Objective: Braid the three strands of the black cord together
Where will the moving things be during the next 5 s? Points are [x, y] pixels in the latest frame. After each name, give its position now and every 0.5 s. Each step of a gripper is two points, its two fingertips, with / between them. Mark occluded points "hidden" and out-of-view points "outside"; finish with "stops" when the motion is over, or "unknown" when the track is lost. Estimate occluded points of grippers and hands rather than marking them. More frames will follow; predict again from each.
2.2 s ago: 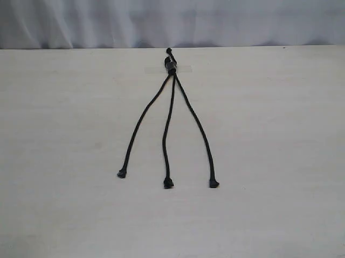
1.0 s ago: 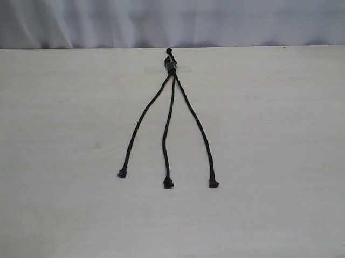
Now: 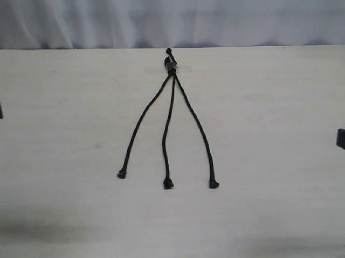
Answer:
black three-strand cord: [169, 121] [169, 121] [169, 121] [165, 121] [160, 120] [161, 119] [166, 119] [201, 119] [203, 119] [202, 119] [198, 119]
robot's left gripper: outside [72, 141]/[72, 141] [87, 140]/[87, 140] [61, 120]/[61, 120] [60, 119]/[60, 119] [58, 120]/[58, 120] [57, 121]/[57, 121] [138, 150]/[138, 150] [202, 151]/[223, 157] [213, 169]/[229, 175] [216, 150]/[217, 151]
robot's right gripper: outside [280, 134]/[282, 134] [172, 168]/[178, 165] [160, 175]/[176, 167] [100, 151]/[104, 150] [114, 168]/[130, 161] [158, 160]/[160, 158] [244, 155]/[246, 154] [258, 129]/[280, 136] [259, 116]/[279, 126] [260, 117]/[274, 124]

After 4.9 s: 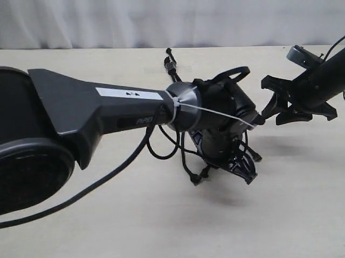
black three-strand cord: [198, 119] [195, 119] [193, 119] [192, 119] [192, 119] [187, 119] [182, 118] [182, 120] stops
robot's left gripper: [216, 165]/[217, 165] [173, 130]/[174, 131] [153, 132]/[172, 141] [128, 106]/[149, 110] [126, 109]/[148, 114] [123, 119]/[144, 124] [138, 133]/[147, 135] [147, 157]/[147, 157] [167, 176]/[167, 176] [119, 111]/[119, 111] [37, 114]/[37, 114]
robot's right gripper: [261, 117]/[276, 124] [240, 124]/[254, 130] [211, 155]/[235, 157] [169, 166]/[194, 159] [188, 172]/[190, 171] [229, 127]/[230, 126] [210, 148]/[212, 147] [202, 174]/[204, 174] [198, 176]/[204, 175] [229, 145]/[242, 145] [315, 140]/[317, 139]

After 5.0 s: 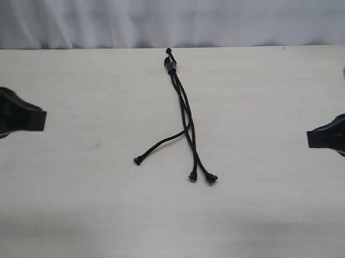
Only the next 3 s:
robot's left gripper: [37, 114]/[37, 114] outside outside outside outside outside outside
robot's right gripper: [315, 140]/[317, 139] outside outside outside stops

